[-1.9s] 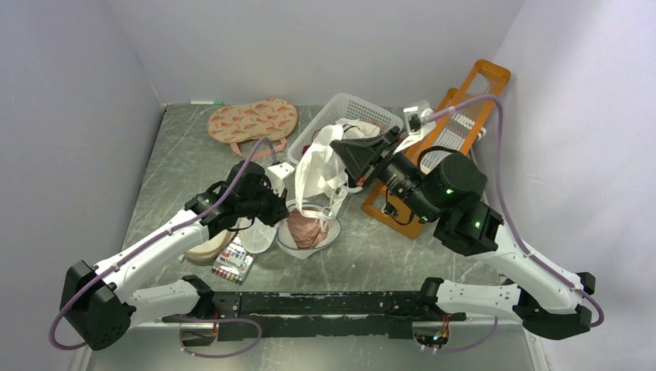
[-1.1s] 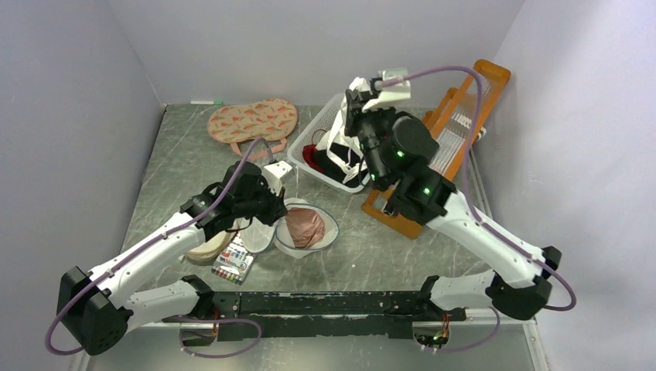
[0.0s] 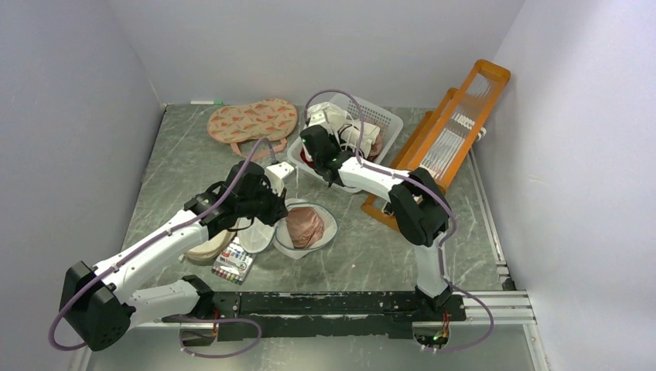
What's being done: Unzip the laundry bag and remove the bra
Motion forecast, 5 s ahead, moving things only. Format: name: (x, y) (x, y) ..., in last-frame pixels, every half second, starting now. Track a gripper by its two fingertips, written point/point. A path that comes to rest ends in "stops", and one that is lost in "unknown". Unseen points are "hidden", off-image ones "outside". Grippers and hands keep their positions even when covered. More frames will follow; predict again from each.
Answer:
white bra: (332, 129) (329, 134) (326, 138) (328, 143) stops
robot's right gripper: (335, 148)/(336, 148) (351, 140)/(357, 139) (325, 115)/(344, 110) (297, 114)/(322, 105) (327, 135)/(339, 132) (323, 143)/(349, 137) (325, 154)/(354, 147) (308, 235)/(322, 222) (304, 224)/(315, 217) (306, 226)/(318, 219) (300, 220)/(313, 213)

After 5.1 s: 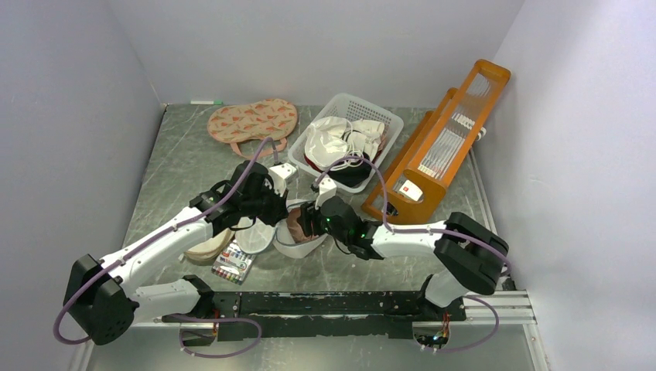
pink satin bra: (303, 225) (303, 225) (303, 226) (303, 226) (303, 225) (302, 226) (305, 224) (308, 215) (317, 196) (336, 157) (334, 139)
robot's right gripper: (298, 218)/(312, 212) (299, 222)/(307, 218) (296, 211)/(296, 211) (301, 218)/(307, 216) (293, 223)/(308, 217) (296, 222)/(296, 222) (303, 209)/(304, 209) (316, 187)/(316, 187) (328, 163)/(329, 163) (354, 119)/(354, 118) (348, 93)/(349, 93)

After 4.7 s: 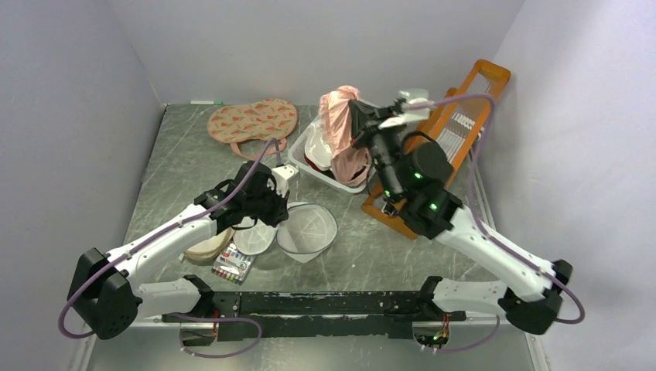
pink satin bra: (344, 135) (325, 141) (326, 144) (328, 145) (329, 145) stops
robot's left gripper: (288, 216)/(288, 216) (288, 216)/(288, 216) (287, 216)/(287, 216) (287, 216)/(287, 216) (287, 216)/(287, 217) (287, 218)/(288, 218) (287, 218)/(288, 218) (287, 218)/(288, 219) (278, 209)/(296, 223) (256, 215)/(280, 214) (241, 241)/(250, 236)
robot's right gripper: (352, 99)/(352, 99) (337, 121)/(338, 121) (334, 136)/(340, 135) (320, 132)/(335, 130) (318, 155)/(324, 153) (319, 147)/(336, 142) (315, 193)/(340, 182) (315, 223)/(338, 213) (339, 219)/(340, 219) (343, 219)/(344, 219) (344, 216)/(345, 216)

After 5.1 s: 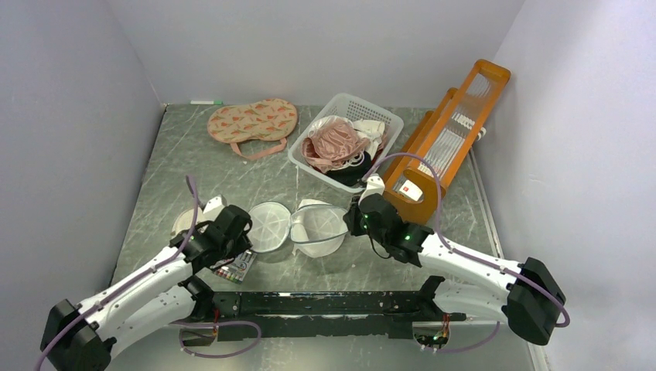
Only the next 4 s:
round white mesh laundry bag: (299, 228) (301, 227) (300, 218) (299, 213) (312, 225) stops
robot's left gripper: (240, 246)/(249, 241) (245, 244)/(253, 239) (244, 212)/(244, 212) (249, 190)/(249, 190) (295, 214)/(295, 214) (327, 237)/(327, 237) (327, 231)/(337, 243) (285, 175)/(310, 188) (197, 83)/(230, 84)
robot's right gripper: (344, 216)/(346, 216) (345, 216)/(346, 216) (341, 220)/(343, 220) (319, 202)/(325, 201) (352, 176)/(378, 172) (394, 167)/(422, 165) (397, 172)/(425, 169) (383, 170)/(415, 166) (374, 120)/(415, 119)

